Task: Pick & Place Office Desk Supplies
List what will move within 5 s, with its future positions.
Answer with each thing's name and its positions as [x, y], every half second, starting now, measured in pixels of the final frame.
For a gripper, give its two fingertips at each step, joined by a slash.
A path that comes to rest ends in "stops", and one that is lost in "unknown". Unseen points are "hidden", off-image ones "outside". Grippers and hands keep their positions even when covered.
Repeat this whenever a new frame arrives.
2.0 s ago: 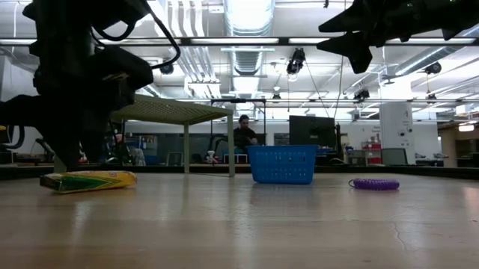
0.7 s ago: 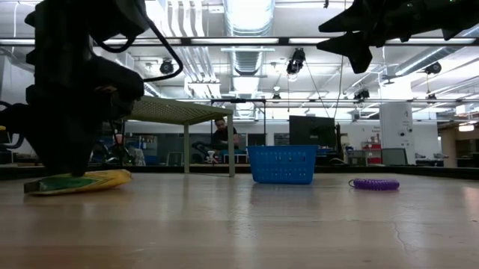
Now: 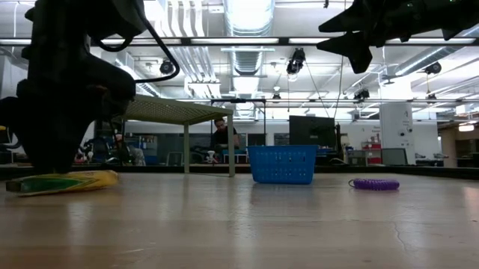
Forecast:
yellow and green crayon box: [64, 183] [63, 183] [63, 183] [63, 183] [64, 182] [67, 180] [134, 133] hidden hidden hidden [394, 41]
robot's left gripper: [44, 178]/[61, 174] [41, 173]/[57, 169] [45, 179]/[61, 176] [45, 183]/[61, 180] [48, 186]/[61, 183] [52, 183]/[61, 181] [108, 147]/[115, 142] [245, 12]/outside outside outside [401, 28]/[416, 11]

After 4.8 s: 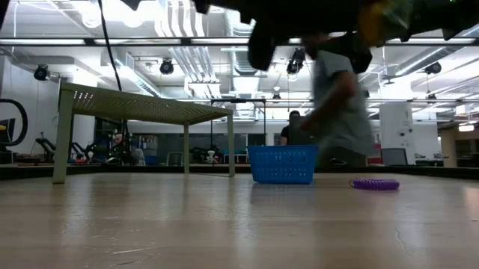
yellow and green crayon box: [383, 16] [411, 78] [438, 139] [448, 187] [438, 205] stops
robot's left gripper: [372, 6]/outside [446, 68]/[468, 51] [464, 145]/outside [434, 173]/[456, 162] [422, 176]/[465, 155] outside outside outside outside outside [118, 17]/outside

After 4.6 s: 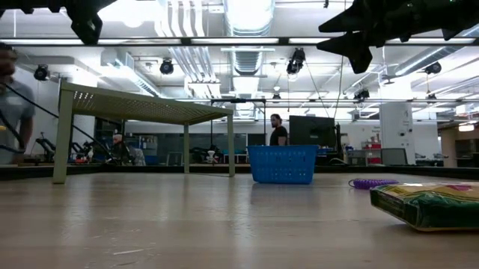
yellow and green crayon box: [438, 205] [438, 205] [438, 205] [438, 205] [438, 205] [438, 205] [438, 205] [438, 205] [438, 205] [436, 204] [434, 191]
robot's left gripper: outside [117, 26]/[105, 6] [102, 71]/[89, 59] stops
robot's right gripper: [318, 32]/[316, 47] [318, 32]/[316, 47] [318, 32]/[316, 47] [318, 32]/[316, 47] outside/[313, 7] [354, 14]/[347, 38] [443, 55]/[410, 77] outside/[455, 130] outside/[470, 165] outside outside

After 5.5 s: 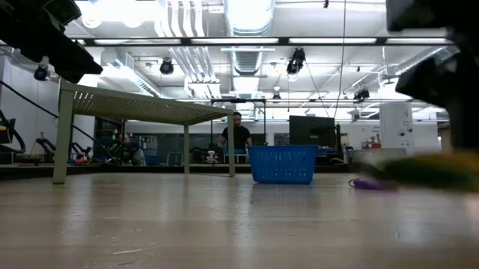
robot's right gripper: outside/[472, 175] outside outside outside outside outside outside outside outside outside [370, 23]/[359, 39]

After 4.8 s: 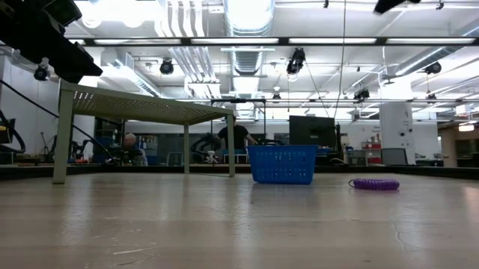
purple spiral keychain: [375, 184] [375, 184] [375, 184] [375, 184] [378, 185] [379, 184] [350, 87] [320, 62] [297, 111] [288, 152] [285, 170]
robot's right gripper: outside/[383, 10] [377, 94]/[361, 100] [393, 152]/[375, 152] [402, 195]/[382, 188] [400, 199]/[388, 194] [391, 192]/[391, 191] [352, 86]/[352, 86] [313, 56]/[313, 56] [292, 114]/[292, 114] [285, 146]/[285, 146] [281, 148]/[283, 149]

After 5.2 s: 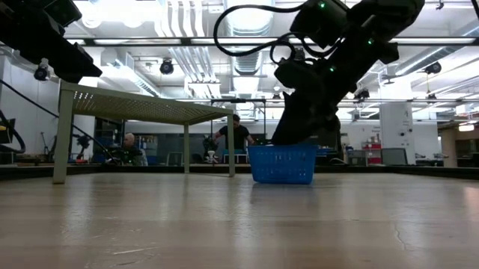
robot's right gripper: [275, 143]/[280, 146] [282, 112]/[288, 119] [388, 75]/[396, 84] outside outside outside outside outside outside [378, 48]/[378, 48] [320, 66]/[321, 66]

